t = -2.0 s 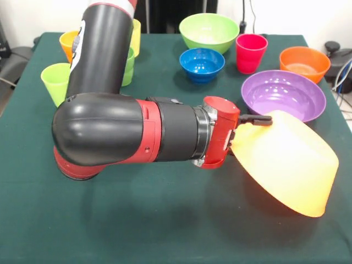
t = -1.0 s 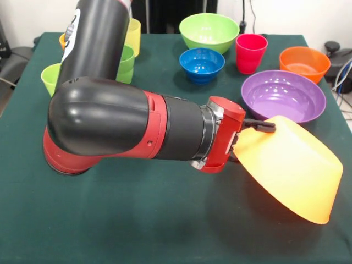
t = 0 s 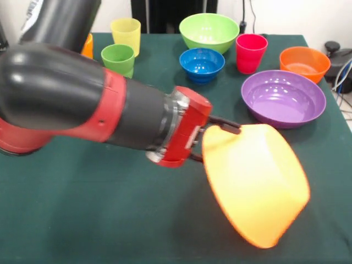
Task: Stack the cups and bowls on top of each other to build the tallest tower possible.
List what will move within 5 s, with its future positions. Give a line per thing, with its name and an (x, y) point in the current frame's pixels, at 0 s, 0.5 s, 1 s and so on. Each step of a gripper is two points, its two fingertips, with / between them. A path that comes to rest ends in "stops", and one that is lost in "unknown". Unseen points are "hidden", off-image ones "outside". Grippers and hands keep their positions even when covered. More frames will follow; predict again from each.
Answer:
large orange bowl: (254, 182) (189, 189) (160, 195) (160, 194) (182, 182) (204, 135) (228, 124) (231, 135) stops
gripper: (229, 132)/(216, 155) (175, 141)/(159, 164) (148, 149)/(129, 172) (156, 148)/(133, 169) (173, 132)/(152, 154) (183, 95)/(168, 118) (190, 86)/(177, 109) (204, 120)/(186, 141) (230, 146)/(208, 164) (262, 132)/(240, 148) (273, 122)/(248, 132)

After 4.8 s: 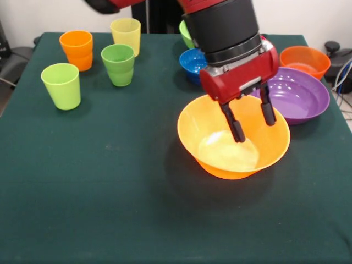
gripper: (272, 124)/(249, 136) (268, 116)/(243, 123) (251, 115)/(227, 118) (276, 104)/(252, 106) (314, 89)/(290, 92) (322, 107)/(299, 107) (302, 133)/(277, 130) (294, 150)/(269, 146) (307, 148)/(284, 144) (304, 142)/(283, 137) (277, 131)/(260, 122)

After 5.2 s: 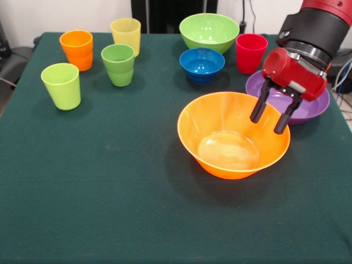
large orange bowl: (234, 135) (234, 135) (234, 135) (234, 135) (234, 135) (234, 135) (235, 135) (239, 136) (237, 137) (226, 128) (230, 122)
gripper: (278, 132)/(260, 123) (273, 131)/(253, 122) (286, 124)/(265, 116) (290, 127)/(268, 121) (301, 122)/(280, 117) (301, 124)/(280, 119) (299, 123)/(280, 118) (292, 126)/(273, 120) (274, 127)/(263, 123) (270, 125)/(270, 125) (276, 119)/(276, 119)

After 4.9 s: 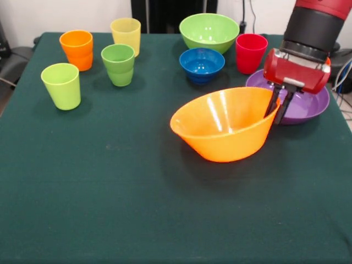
large orange bowl: (227, 124) (240, 112) (252, 111) (279, 108) (330, 80) (351, 50) (351, 37) (351, 40) (351, 26) (351, 14) (351, 29)
gripper: (275, 123)/(275, 123) (283, 108)/(283, 108) (289, 100)/(289, 100) (313, 89)/(313, 89) outside outside outside outside outside outside outside

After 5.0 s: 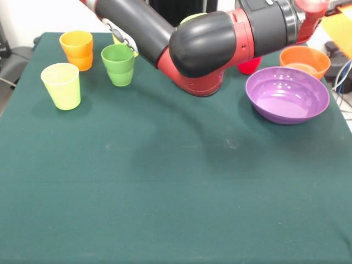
large orange bowl: (351, 29) (343, 65) (336, 83) (334, 83) (330, 82) (320, 83) (312, 87) (309, 95) (291, 99) (280, 101) (263, 103)
shallow purple bowl: (288, 96) (283, 98) (280, 99) (279, 100) (278, 100) (275, 103) (272, 110) (267, 119) (256, 126) (250, 129) (248, 130)
gripper: outside (351, 51)/(351, 51) (342, 59)/(342, 59) (339, 57)/(339, 57) (337, 61)/(337, 61) (319, 64)/(319, 64) (319, 81)/(319, 81) (318, 101)/(318, 101) (297, 100)/(297, 100) (280, 92)/(277, 93) (276, 92)/(264, 97)

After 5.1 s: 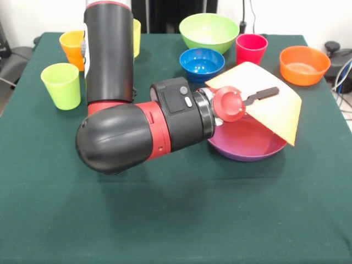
large orange bowl: (260, 103) (252, 114) (246, 132) (251, 145) (249, 139) stops
shallow purple bowl: (247, 130) (245, 131) (242, 136) hidden hidden hidden hidden hidden hidden hidden hidden
gripper: (276, 93)/(264, 97) (265, 120)/(252, 123) (253, 172)/(240, 174) (247, 191)/(233, 194) (238, 202)/(223, 205) (223, 218)/(206, 222) (189, 232)/(164, 240) (200, 229)/(171, 237) (232, 180)/(201, 190) (240, 115)/(205, 122) (252, 77)/(216, 80)

